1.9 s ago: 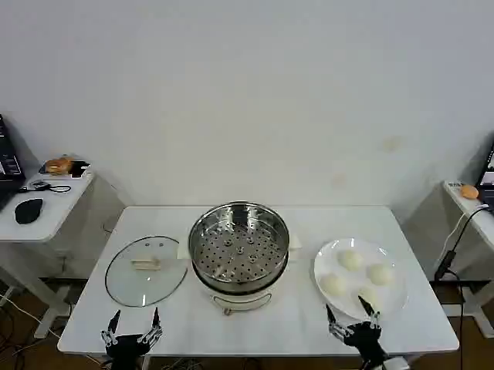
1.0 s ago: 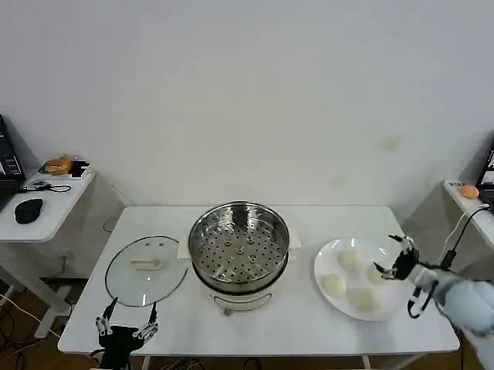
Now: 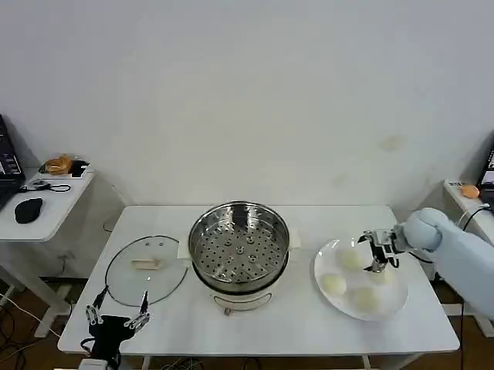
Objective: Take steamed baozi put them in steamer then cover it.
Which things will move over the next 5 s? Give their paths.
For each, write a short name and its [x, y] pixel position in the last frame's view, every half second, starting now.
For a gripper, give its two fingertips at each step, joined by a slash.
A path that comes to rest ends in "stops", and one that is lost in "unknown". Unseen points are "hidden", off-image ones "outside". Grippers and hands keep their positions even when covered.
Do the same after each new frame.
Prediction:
white baozi: [350, 260] [350, 259] [351, 256] [343, 235] [321, 191] [259, 189] [239, 219] [238, 222] stops
robot's right gripper: [359, 270]/[354, 248] [354, 271]/[348, 250] [351, 269]/[347, 253] [351, 246]/[346, 229] [310, 199]/[305, 181] [257, 206]/[247, 189] [245, 231]/[230, 218] [245, 231]/[229, 222] [247, 234]/[225, 224] [253, 222]/[231, 208] [324, 221]/[308, 200]

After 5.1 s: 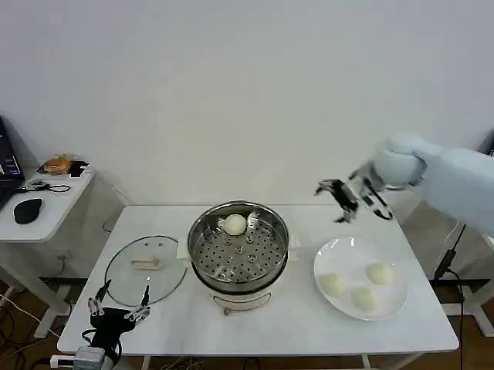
white baozi: [333, 284] [333, 284] [333, 284] [333, 283] [333, 282] [335, 270] [327, 237] [291, 208] [253, 214] [223, 237] [214, 244]
robot's right gripper: [336, 231]/[321, 208] [353, 278]/[340, 254] [339, 292]/[328, 269] [336, 298]/[326, 275] [334, 293]/[327, 277] [338, 285]/[331, 269] [330, 244]/[324, 227] [291, 210]/[285, 192] [237, 232]/[231, 214] [217, 251]/[212, 234] [214, 255]/[209, 231]

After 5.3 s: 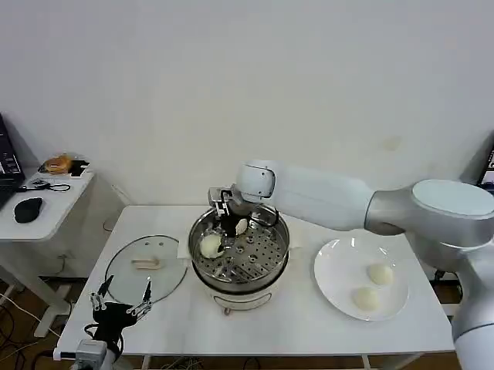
white baozi: [366, 299] [366, 299] [366, 299] [366, 299] [366, 299] [366, 299] [366, 299] [363, 282] [360, 264] [348, 249] [298, 244]
robot's left gripper: [118, 273]/[151, 278] [121, 272]/[154, 277] [129, 271]/[161, 278] [131, 277]/[163, 284] [130, 282]/[161, 289] [124, 282]/[155, 288] [124, 283]/[155, 289] [124, 283]/[155, 289] [124, 281]/[155, 287] [124, 279]/[155, 285] [120, 276]/[152, 282]
robot's right gripper: [214, 255]/[209, 231] [232, 240]/[225, 215] [304, 234]/[293, 210] [356, 260]/[345, 235] [373, 292]/[360, 267] [374, 309]/[363, 284] [372, 314]/[361, 290] [369, 311]/[362, 294] [368, 302]/[361, 284] [350, 245]/[345, 228] [294, 210]/[287, 193]

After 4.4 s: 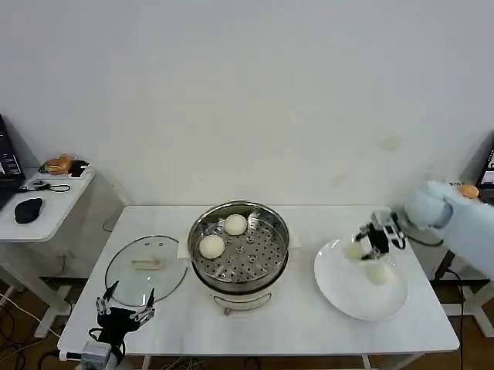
white baozi: [357, 251] [308, 245] [259, 240] [236, 253] [237, 265] stops
robot's left gripper: [124, 279]/[155, 286] [122, 276]/[153, 282] [115, 277]/[147, 282] [113, 278]/[145, 283] [114, 278]/[146, 283] [116, 278]/[147, 283] [116, 273]/[148, 279] [125, 271]/[156, 277] [124, 272]/[156, 279] [123, 274]/[154, 281] [121, 275]/[152, 281]
robot's right gripper: [356, 259]/[351, 242] [307, 210]/[301, 193] [253, 235]/[242, 219] [242, 267]/[227, 253] [248, 279]/[225, 263] [247, 272]/[225, 254] [270, 235]/[256, 212] [346, 243]/[337, 219] [383, 273]/[375, 249] [388, 285]/[380, 262] [381, 287]/[375, 266]

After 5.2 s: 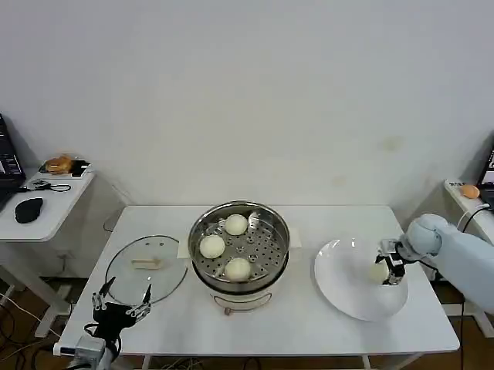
white baozi: [380, 272] [379, 267] [350, 220] [296, 216] [262, 222] [260, 234] [260, 239] stops
robot's left gripper: [120, 275]/[152, 281] [118, 274]/[150, 281] [119, 271]/[151, 278] [118, 269]/[150, 276] [115, 266]/[148, 273] [115, 268]/[148, 274] [116, 268]/[148, 274] [117, 268]/[150, 273] [121, 269]/[153, 275] [117, 268]/[145, 280] [127, 267]/[141, 285]
robot's right gripper: [379, 285]/[374, 268] [379, 280]/[374, 263] [347, 233]/[342, 215] [286, 215]/[281, 195] [258, 237]/[255, 218] [256, 250]/[255, 231] [256, 249]/[255, 225] [244, 229]/[248, 203] [245, 203]/[263, 180] [317, 214]/[346, 203] [373, 249]/[406, 245]

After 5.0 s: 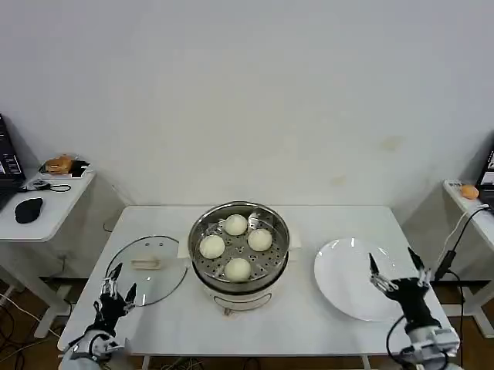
glass lid with cream handle: [147, 271] [147, 270] [147, 269] [148, 265] [148, 264] [148, 264] [141, 262] [133, 261] [124, 259] [118, 246] [155, 237]
robot's left gripper: [127, 267]/[141, 285] [130, 254]/[138, 271] [139, 248]/[145, 265] [141, 240]/[146, 257] [144, 236]/[148, 254] [147, 233]/[151, 250] [149, 240]/[149, 240] [144, 243]/[144, 243] [120, 238]/[120, 238] [110, 224]/[110, 224] [153, 212]/[153, 212]
robot's right gripper: [373, 249]/[406, 245] [391, 262]/[425, 260] [401, 268]/[436, 267] [400, 271]/[435, 270] [394, 273]/[428, 272] [396, 274]/[429, 273] [396, 274]/[429, 273] [391, 273]/[424, 271] [380, 272]/[412, 268] [368, 273]/[399, 267] [356, 278]/[386, 271]

